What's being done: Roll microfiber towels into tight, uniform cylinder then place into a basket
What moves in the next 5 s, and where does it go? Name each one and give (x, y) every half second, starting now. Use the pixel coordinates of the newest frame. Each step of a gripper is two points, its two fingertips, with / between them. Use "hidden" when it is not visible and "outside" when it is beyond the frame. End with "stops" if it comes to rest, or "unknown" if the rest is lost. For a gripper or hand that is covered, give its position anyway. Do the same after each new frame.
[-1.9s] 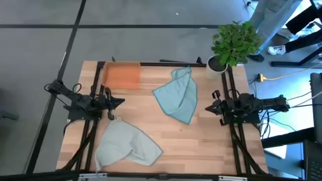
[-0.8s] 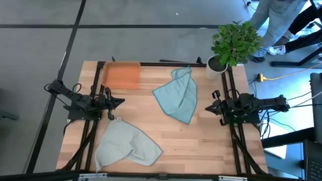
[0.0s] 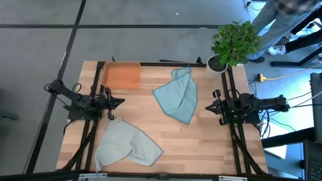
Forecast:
robot's left gripper: (125, 100)/(125, 100) (125, 100)/(125, 100) (125, 100)/(125, 100) (125, 100)/(125, 100) (125, 100)/(125, 100) (124, 104)/(124, 104) (123, 100)/(123, 100) (134, 93)/(134, 93) (141, 92)/(141, 92) (144, 88)/(144, 88) (150, 86)/(150, 86)

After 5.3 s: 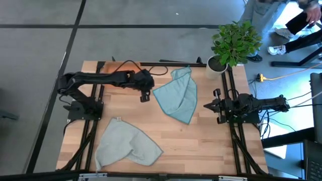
robot's left gripper: (152, 88)/(152, 89) (152, 90)/(152, 93) (151, 89)/(152, 91) (154, 91)/(154, 93) (154, 90)/(154, 93) (154, 92)/(154, 94) (153, 93)/(153, 93) (150, 95)/(150, 95) stops
robot's right gripper: (204, 106)/(204, 106) (203, 107)/(203, 107) (203, 107)/(203, 107) (203, 107)/(203, 107) (203, 107)/(202, 106) (202, 107)/(202, 106) (202, 107)/(202, 107) (200, 104)/(200, 104) (193, 108)/(193, 108) (186, 121)/(186, 119) (186, 127)/(186, 124)

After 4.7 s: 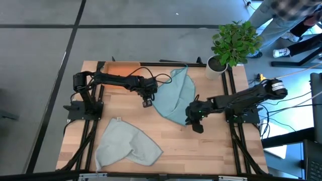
blue microfiber towel: (176, 98) (176, 98) (176, 98) (176, 97) (173, 94) (167, 86) (160, 79) (161, 71) (167, 63) (170, 61) (168, 58)
robot's left gripper: (150, 96)/(150, 96) (150, 96)/(150, 96) (150, 96)/(150, 96) (150, 96)/(150, 96) (149, 93)/(149, 93) (146, 82)/(146, 82) (143, 68)/(143, 68) (136, 50)/(136, 50) (139, 43)/(139, 43) (144, 47)/(144, 47) (141, 38)/(141, 38)
robot's right gripper: (186, 125)/(186, 122) (186, 127)/(186, 124) (185, 128)/(185, 125) (184, 125)/(184, 124) (186, 117)/(186, 117) (186, 97)/(186, 97) (187, 71)/(187, 71) (196, 48)/(196, 48) (203, 39)/(203, 39) (201, 42)/(201, 42) (203, 38)/(203, 38)

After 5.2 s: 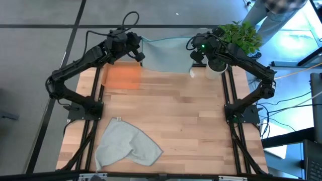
blue microfiber towel: (167, 55) (168, 67) (165, 80) (164, 88) (164, 94) (162, 101) (160, 108) (159, 114) (159, 113) (159, 111) (159, 108)
robot's left gripper: (141, 38)/(141, 38) (142, 56)/(142, 56) (142, 75)/(142, 75) (139, 94)/(139, 94) (135, 111)/(135, 111) (132, 123)/(132, 123) (129, 130)/(129, 130) (128, 140)/(128, 140) (131, 133)/(131, 133) (132, 119)/(132, 119) (134, 105)/(134, 105)
robot's right gripper: (203, 37)/(203, 37) (198, 53)/(198, 53) (197, 76)/(197, 76) (192, 100)/(192, 100) (190, 115)/(190, 115) (189, 125)/(189, 125) (189, 131)/(189, 131) (191, 137)/(191, 137) (188, 129)/(188, 129) (188, 112)/(188, 112) (187, 102)/(187, 102)

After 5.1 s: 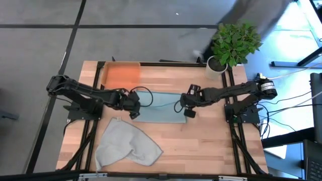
blue microfiber towel: (159, 107) (159, 106) (158, 105) (157, 104) stops
robot's left gripper: (135, 102)/(135, 102) (135, 97)/(135, 97) (135, 93)/(135, 93) (137, 88)/(138, 90) (138, 95)/(139, 97) (135, 102)/(136, 104) (134, 106)/(135, 107) (134, 111)/(135, 112) (139, 112)/(140, 114) (135, 101)/(136, 103) (133, 104)/(134, 106)
robot's right gripper: (187, 100)/(187, 100) (188, 96)/(188, 96) (186, 96)/(187, 95) (184, 97)/(186, 93) (177, 110)/(178, 105) (175, 119)/(176, 115) (176, 119)/(176, 114) (177, 116)/(178, 111) (177, 109)/(178, 104) (177, 112)/(177, 108) (180, 111)/(182, 107)

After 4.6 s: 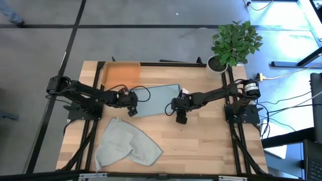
robot's left gripper: (134, 101)/(135, 103) (134, 107)/(135, 108) (136, 114)/(137, 115) (139, 115)/(139, 117) (137, 105)/(138, 107) (131, 104)/(132, 106) (135, 109)/(136, 111) (138, 116)/(138, 118) (140, 108)/(141, 110) (137, 109)/(137, 111) (137, 110)/(138, 112)
robot's right gripper: (178, 113)/(179, 108) (180, 111)/(181, 106) (179, 103)/(180, 98) (179, 98)/(181, 93) (174, 106)/(175, 101) (169, 108)/(170, 104) (171, 101)/(172, 97) (172, 99)/(173, 94) (170, 107)/(171, 103) (171, 105)/(171, 100) (169, 105)/(170, 100)

